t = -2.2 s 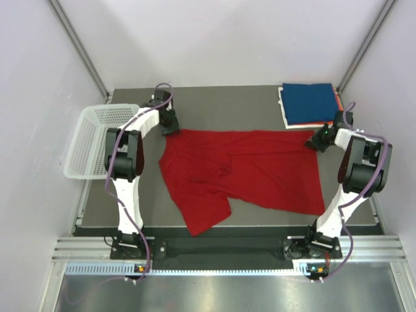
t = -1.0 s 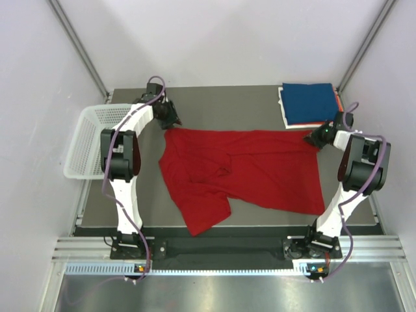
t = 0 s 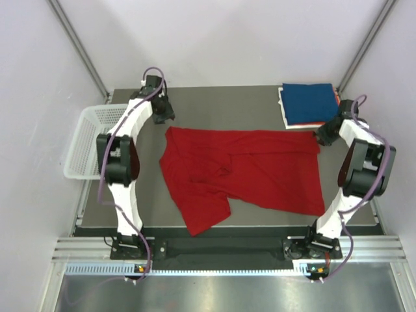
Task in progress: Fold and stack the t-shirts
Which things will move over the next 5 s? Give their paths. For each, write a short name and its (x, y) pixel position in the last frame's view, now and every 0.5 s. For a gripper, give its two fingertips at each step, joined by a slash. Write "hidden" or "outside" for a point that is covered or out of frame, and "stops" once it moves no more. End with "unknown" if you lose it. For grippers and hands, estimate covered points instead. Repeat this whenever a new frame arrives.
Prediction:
robot's left gripper: (165, 122)/(173, 119) (171, 183)/(179, 181) (174, 208)/(182, 204) (178, 206)/(182, 205) (173, 190)/(178, 188) (168, 200)/(175, 196) (172, 214)/(179, 211) (170, 220)/(177, 217) (175, 218)/(175, 218) (180, 194)/(180, 194) (178, 191)/(178, 191)
robot's right gripper: (313, 137)/(316, 141) (257, 163)/(264, 165) (236, 188)/(242, 187) (237, 188)/(243, 187) (240, 184)/(246, 184) (240, 184)/(246, 183) (242, 185)/(247, 185) (246, 182)/(252, 182) (251, 186)/(258, 186) (290, 182)/(305, 198) (316, 206)/(321, 214)

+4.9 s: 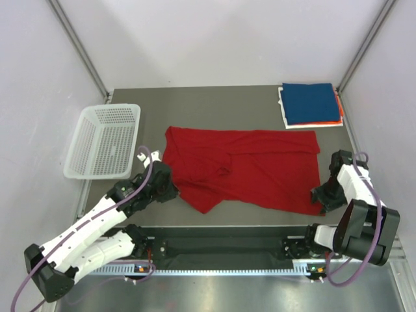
robot's left gripper: (178, 191)/(178, 191) (177, 190)/(177, 190) (176, 187)/(176, 187) (171, 163)/(171, 163) (179, 149)/(179, 149) (181, 149)/(181, 149) (185, 147)/(185, 147) (183, 148)/(183, 148) (180, 145)/(180, 145) stops
robot's right gripper: (314, 205)/(321, 214) (319, 205)/(322, 211) (320, 198)/(327, 207) (322, 193)/(330, 203) (313, 191)/(322, 200) (309, 210)/(316, 217) (304, 213)/(309, 221) (313, 213)/(313, 213) (313, 205)/(315, 212) stops

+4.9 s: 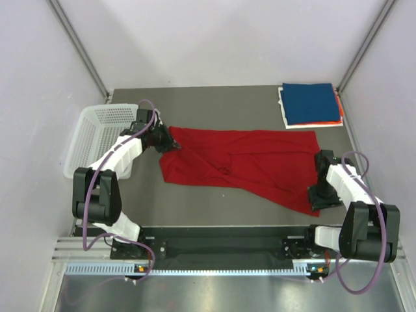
red t-shirt: (242, 164) (242, 164) (242, 164) (242, 162) (242, 157) (240, 154) stops
robot's left gripper: (179, 147)/(179, 147) (179, 148)/(179, 148) (179, 148)/(179, 148) (175, 147)/(175, 147) (169, 145)/(169, 145) (164, 144)/(164, 144) (163, 147)/(163, 147) (164, 145)/(164, 145) (159, 134)/(166, 130) (184, 158)/(192, 157) (169, 170)/(177, 167)
robot's right gripper: (312, 204)/(314, 211) (310, 212)/(312, 219) (311, 212)/(312, 216) (319, 207)/(319, 207) (326, 178)/(326, 178) (312, 166)/(312, 166) (309, 159)/(309, 159) (309, 158)/(309, 158) (310, 150)/(316, 153) (314, 167)/(320, 171) (308, 176)/(314, 180)

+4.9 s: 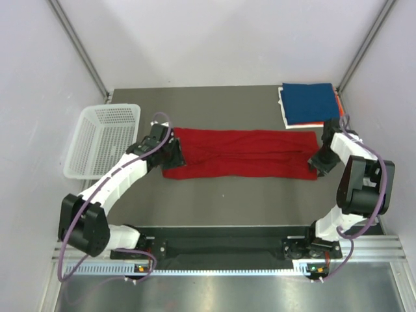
robot's left gripper: (176, 166)/(185, 164) (165, 178)/(174, 172) (168, 180)/(177, 174) (168, 181)/(176, 175) (171, 177)/(171, 177) (165, 177)/(165, 177) (166, 178)/(166, 178) (166, 178)/(166, 178) (164, 178)/(164, 178) (161, 180)/(163, 179) (164, 163)/(170, 160)
robot's right gripper: (312, 172)/(318, 177) (305, 178)/(310, 182) (309, 178)/(316, 184) (315, 180)/(321, 186) (318, 181)/(318, 181) (322, 181)/(322, 181) (308, 174)/(314, 180) (309, 179)/(315, 186) (316, 183)/(316, 184) (319, 181)/(319, 182) (319, 162)/(326, 169)

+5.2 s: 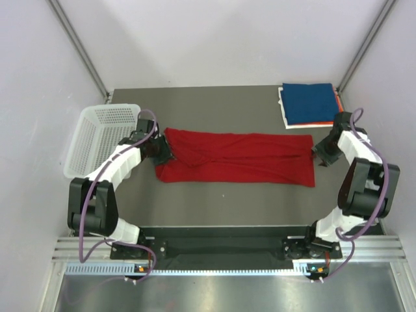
robot's left gripper: (169, 162)/(175, 159) (170, 171)/(177, 168) (170, 174)/(176, 170) (169, 174)/(176, 171) (169, 174)/(176, 170) (169, 162)/(177, 158) (171, 159)/(179, 153) (149, 142)/(155, 134) (153, 146)/(158, 138) stops
robot's right gripper: (314, 158)/(320, 164) (306, 155)/(312, 162) (309, 160)/(309, 160) (315, 160)/(315, 160) (318, 153)/(319, 154) (306, 141)/(311, 144) (229, 150)/(236, 148) (191, 162)/(196, 154) (194, 168)/(196, 160) (197, 155)/(197, 155) (209, 144)/(209, 144)

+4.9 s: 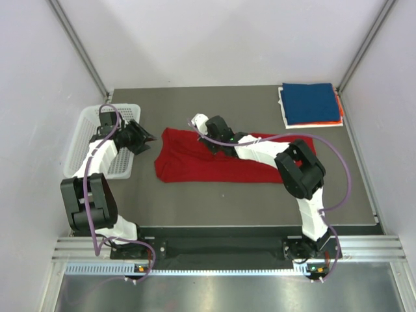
robot's left gripper: (150, 146)/(156, 139) (163, 139)/(171, 133) (171, 139)/(179, 136) (172, 143)/(178, 140) (178, 139)/(178, 139) (176, 138)/(176, 138) (175, 138)/(175, 138) (171, 137)/(174, 136) (171, 140)/(176, 138) (173, 176)/(179, 173) (176, 147)/(182, 144)
robot's right gripper: (208, 145)/(208, 144) (211, 142)/(211, 142) (210, 144)/(210, 144) (210, 144)/(210, 144) (210, 144)/(210, 144) (213, 145)/(213, 145) (215, 141)/(215, 141) (214, 139)/(216, 138) (226, 138)/(231, 136) (263, 151)/(268, 150) (274, 157)/(280, 158)

